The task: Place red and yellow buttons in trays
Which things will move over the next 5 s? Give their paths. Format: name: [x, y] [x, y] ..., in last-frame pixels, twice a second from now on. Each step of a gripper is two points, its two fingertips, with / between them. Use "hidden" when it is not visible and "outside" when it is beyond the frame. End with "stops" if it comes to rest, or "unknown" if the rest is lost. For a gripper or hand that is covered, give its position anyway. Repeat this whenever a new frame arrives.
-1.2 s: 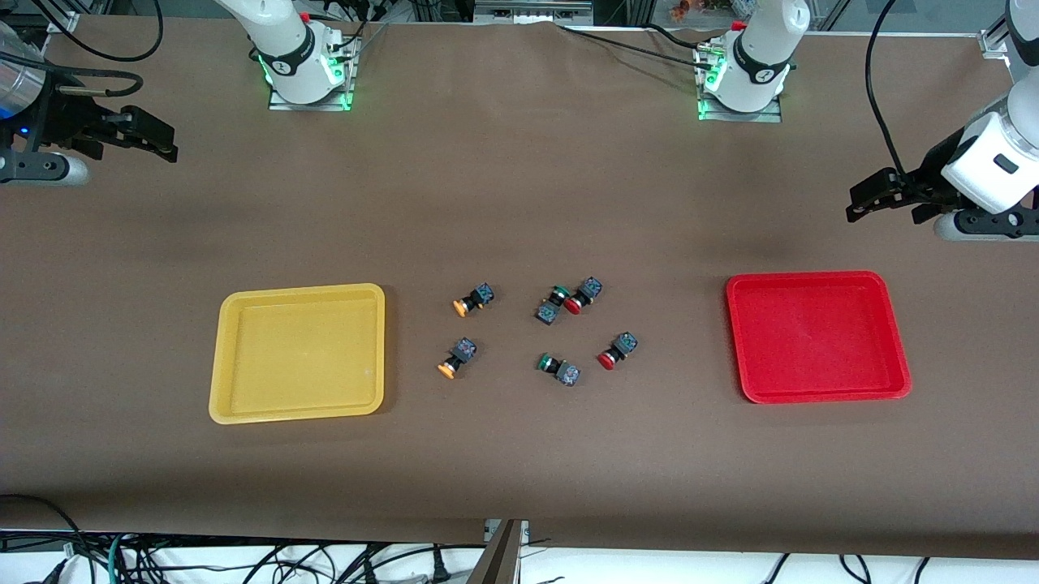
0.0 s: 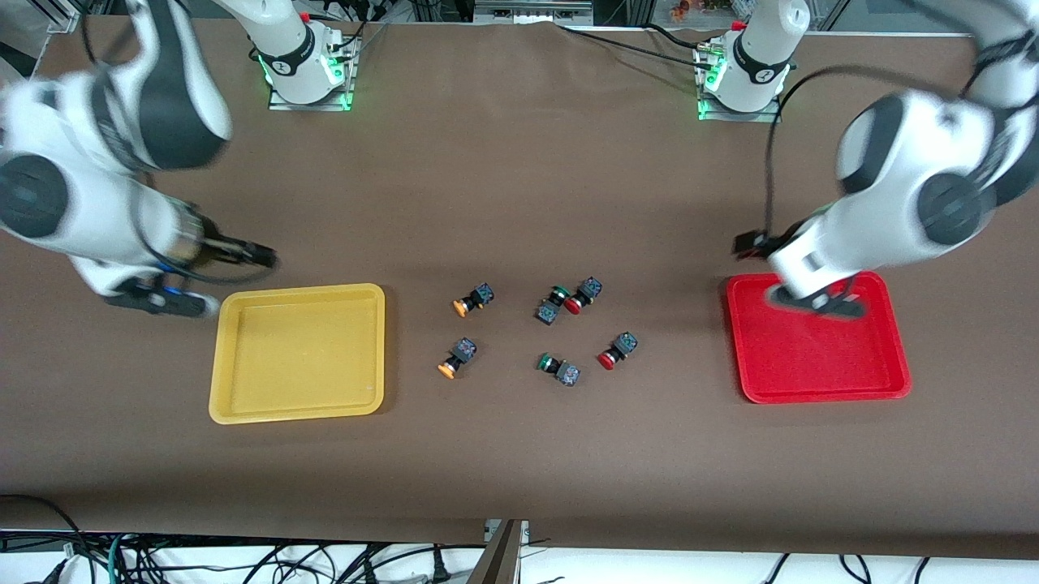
yellow push button: [474, 300] [474, 300] [474, 300] [470, 300] [441, 301] [402, 304] [278, 323] [260, 331] hidden [260, 331] [260, 331]
red push button: [617, 350] [617, 350] hidden hidden hidden hidden [800, 337] hidden [800, 337] stops
robot's left gripper: [742, 253]/[794, 262] [620, 323]/[665, 343] [610, 332]/[645, 363] [607, 334]/[636, 362] [628, 344]/[642, 357] [760, 330]/[776, 346] [791, 327]/[809, 350] [657, 291]/[691, 326] [588, 285]/[618, 315] [567, 267]/[594, 295] [586, 282]/[599, 295]
robot's right gripper: [206, 251]/[262, 261] [385, 286]/[424, 310] [439, 289]/[472, 317] [459, 289]/[489, 317] [469, 300]/[482, 313] [397, 307]/[414, 316] [266, 326]/[285, 331] [246, 331]/[275, 336] [343, 329]/[384, 346] [418, 337]/[451, 362] [435, 346]/[466, 373]

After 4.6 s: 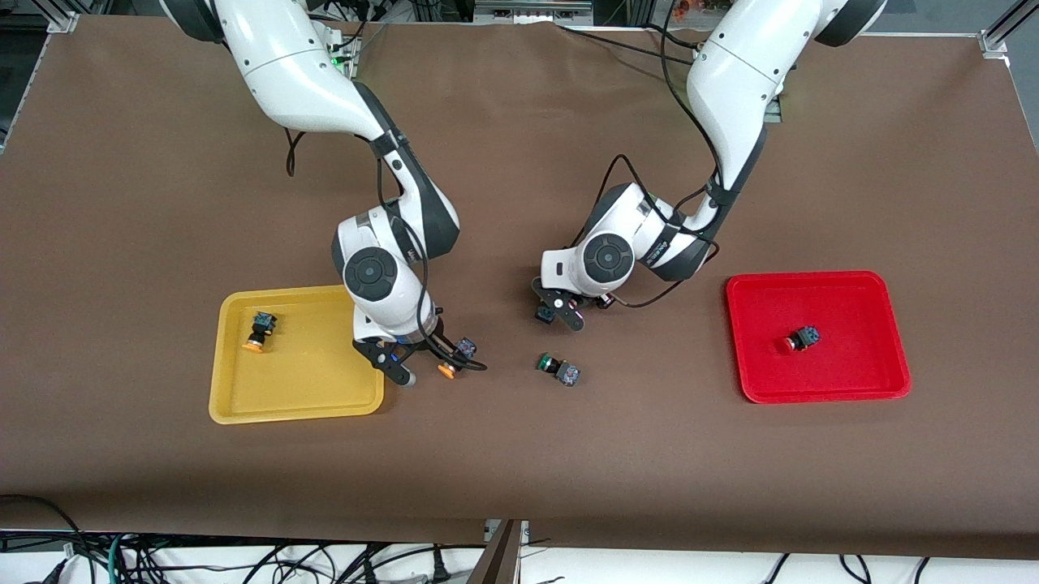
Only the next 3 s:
yellow push button: [458, 359] [458, 359] [447, 349] [398, 341] [347, 333] [333, 331] [333, 331]
robot's left gripper: [568, 270]/[592, 294] [595, 283]/[608, 296] [739, 290]/[758, 303] [847, 310]/[860, 326] [831, 309]/[858, 349] [806, 254]/[858, 286] [867, 231]/[931, 237]
robot's right gripper: [423, 338]/[456, 364] [437, 348]/[466, 374] [438, 351]/[452, 361] [337, 347]/[356, 350] [320, 336]/[340, 337] [256, 321]/[304, 321] [181, 252]/[239, 251]

